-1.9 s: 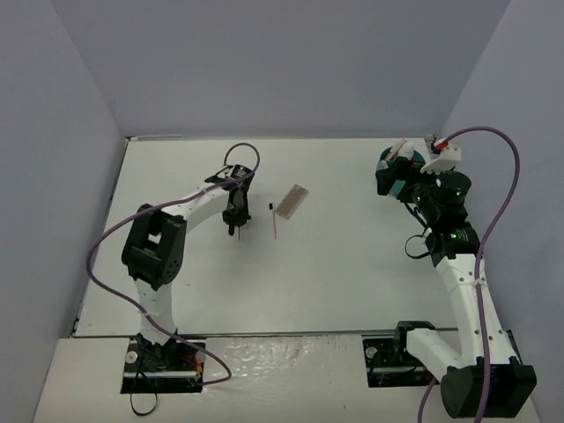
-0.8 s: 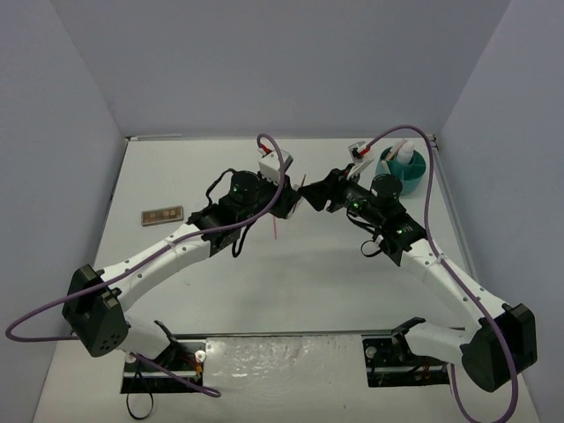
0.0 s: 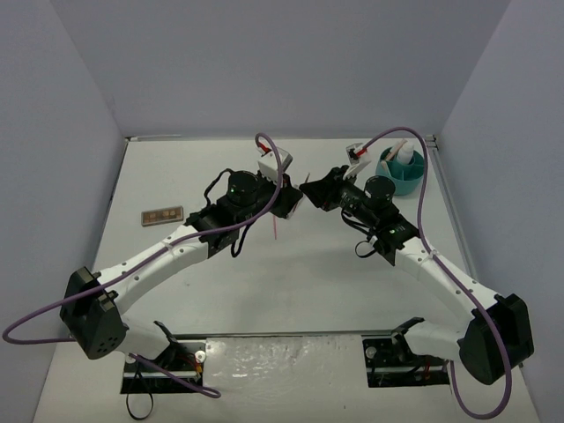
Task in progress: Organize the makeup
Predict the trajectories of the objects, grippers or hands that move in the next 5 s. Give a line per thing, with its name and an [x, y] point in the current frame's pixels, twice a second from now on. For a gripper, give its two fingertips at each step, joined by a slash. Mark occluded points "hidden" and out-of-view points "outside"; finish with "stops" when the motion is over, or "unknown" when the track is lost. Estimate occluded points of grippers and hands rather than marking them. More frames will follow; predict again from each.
thin pink makeup brush: [302, 191] [305, 193] hidden hidden hidden [419, 152] [417, 154] [414, 162] [413, 165] hidden hidden
robot's left gripper: [301, 192]/[302, 193] [291, 192]/[309, 201] [218, 192]/[251, 193] [177, 217]/[211, 213] [166, 218]/[199, 213] [166, 218]/[199, 212] [167, 218]/[199, 212] [173, 219]/[205, 213] [221, 219]/[251, 215] [256, 225]/[273, 224] [266, 223]/[276, 222]
robot's right gripper: [301, 185]/[304, 184] [311, 186]/[313, 186] [392, 157]/[395, 158] [442, 141]/[444, 141] [433, 131]/[435, 131] [425, 137]/[427, 138] [419, 144]/[426, 145] [431, 126]/[456, 131] [452, 138]/[486, 157] [410, 162]/[444, 176] [407, 169]/[443, 181]

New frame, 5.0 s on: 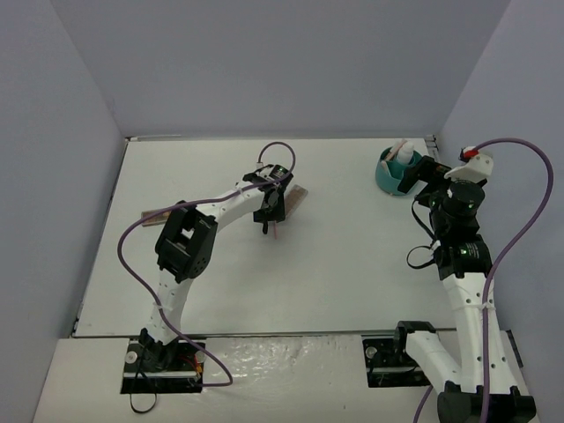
pink eyebrow comb brush: [273, 221] [272, 220] [259, 230] [280, 205] [296, 189] [298, 189] [299, 189] hidden hidden [435, 130] [426, 142]
robot's left gripper: [266, 223]/[276, 222] [270, 223]/[274, 223] [260, 229]/[262, 229] [283, 196]/[284, 196] [297, 195]/[298, 195] [298, 194]/[299, 195] [298, 194]/[302, 196] [262, 198]/[292, 209] [177, 201]/[212, 199] [162, 217]/[197, 214] [158, 218]/[193, 214]
robot's right gripper: [407, 169]/[443, 181] [406, 170]/[442, 181] [375, 170]/[406, 174] [311, 183]/[328, 179] [297, 184]/[305, 182] [297, 181]/[302, 180] [300, 181]/[301, 181] [341, 167]/[343, 167] [433, 138]/[435, 138] [437, 123]/[439, 123] [427, 132]/[428, 132]

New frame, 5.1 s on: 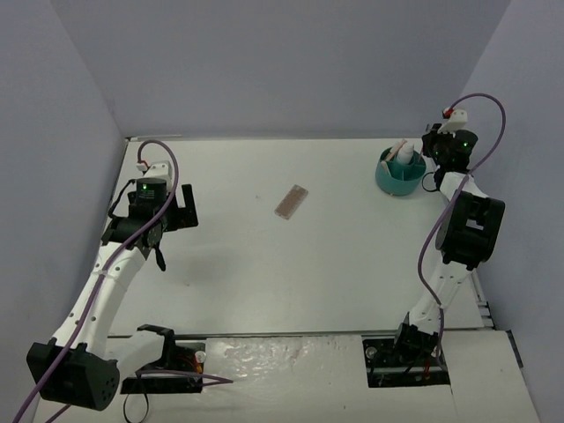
pink eyebrow comb brush: [424, 145] [420, 149] [417, 163] [417, 163] hidden hidden hidden hidden hidden hidden hidden
brown eyeshadow palette: hidden hidden hidden hidden [162, 216] [162, 216] [162, 213] [158, 212] [157, 212] [173, 211] [228, 198]
robot's left gripper: [157, 218]/[192, 214] [157, 218]/[192, 214] [157, 219]/[192, 214] [160, 222]/[194, 217] [156, 210]/[187, 212] [154, 220]/[183, 225] [149, 208]/[178, 213] [141, 210]/[169, 209] [151, 213]/[169, 211] [161, 219]/[176, 217] [223, 193]/[238, 196]
robot's right gripper: [424, 136]/[426, 136] [418, 139]/[425, 138] [420, 125]/[448, 127] [445, 123]/[480, 136] [376, 162]/[407, 168] [361, 168]/[393, 168] [359, 170]/[391, 169] [356, 171]/[388, 169] [355, 172]/[387, 169] [354, 173]/[387, 170] [327, 183]/[351, 175]

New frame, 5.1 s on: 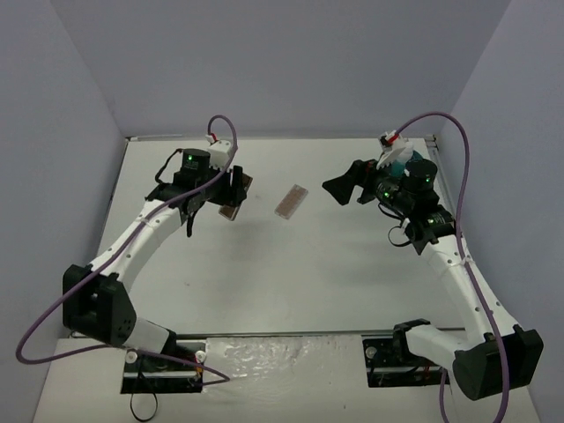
brown eyeshadow palette: [235, 197] [276, 202] [281, 198] [286, 198] [335, 187] [394, 170] [401, 158] [394, 155] [391, 155] stops
robot's left gripper: [228, 191]/[242, 195] [270, 195]/[283, 205] [276, 191]/[289, 201] [277, 193]/[290, 202] [244, 184]/[275, 196] [177, 195]/[213, 196] [166, 211]/[202, 211] [163, 211]/[198, 211] stops
robot's right gripper: [324, 184]/[347, 176] [282, 189]/[302, 184] [286, 185]/[299, 183] [290, 187]/[293, 186] [338, 174]/[342, 174] [425, 156]/[429, 158] [439, 150]/[442, 152] [434, 146]/[437, 148] [429, 148]/[432, 150] [422, 148]/[425, 150] [416, 154]/[419, 155]

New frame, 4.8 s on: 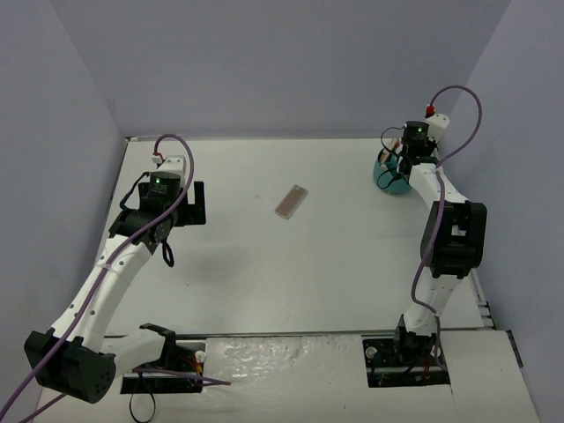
clear pink eyeshadow palette: [292, 202] [292, 202] [292, 202] [292, 202] [292, 202] [292, 202] [292, 202] [292, 206] [302, 208] [323, 205] [324, 204]
robot's left gripper: [162, 212]/[197, 211] [162, 212]/[197, 211] [163, 212]/[198, 211] [189, 213]/[221, 215] [257, 191]/[285, 199] [271, 202]/[296, 211] [278, 208]/[299, 217] [280, 214]/[292, 220] [290, 213]/[302, 221] [311, 212]/[321, 224] [312, 211]/[322, 224]
robot's right gripper: [417, 152]/[421, 154] [413, 151]/[420, 155] [410, 146]/[428, 154] [420, 133]/[454, 150] [399, 166]/[431, 179] [390, 172]/[421, 184] [387, 176]/[418, 187] [380, 179]/[410, 188] [344, 192]/[368, 195] [332, 194]/[351, 195] [338, 193]/[344, 194]

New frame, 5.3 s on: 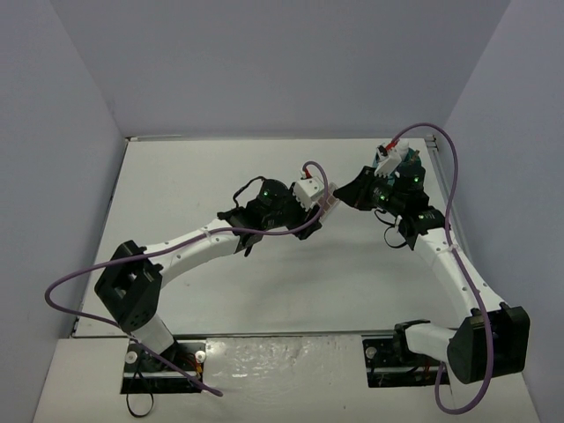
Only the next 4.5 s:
clear pink eyeshadow palette: [324, 204] [350, 196] [372, 184] [395, 171] [413, 161] [412, 163] stops
robot's left gripper: [312, 213]/[321, 225] [296, 205]/[319, 225] [186, 189]/[222, 189] [150, 217]/[187, 212] [148, 218]/[185, 214] [147, 218]/[184, 213] [144, 218]/[181, 213] [140, 218]/[178, 212] [126, 210]/[167, 203] [130, 225]/[169, 219]
robot's right gripper: [336, 192]/[339, 192] [356, 184]/[359, 185] [433, 166]/[437, 168] [443, 149]/[447, 151] [432, 144]/[436, 146] [424, 149]/[429, 152] [416, 142]/[434, 150] [437, 137]/[475, 153] [441, 169]/[482, 184] [435, 181]/[477, 197]

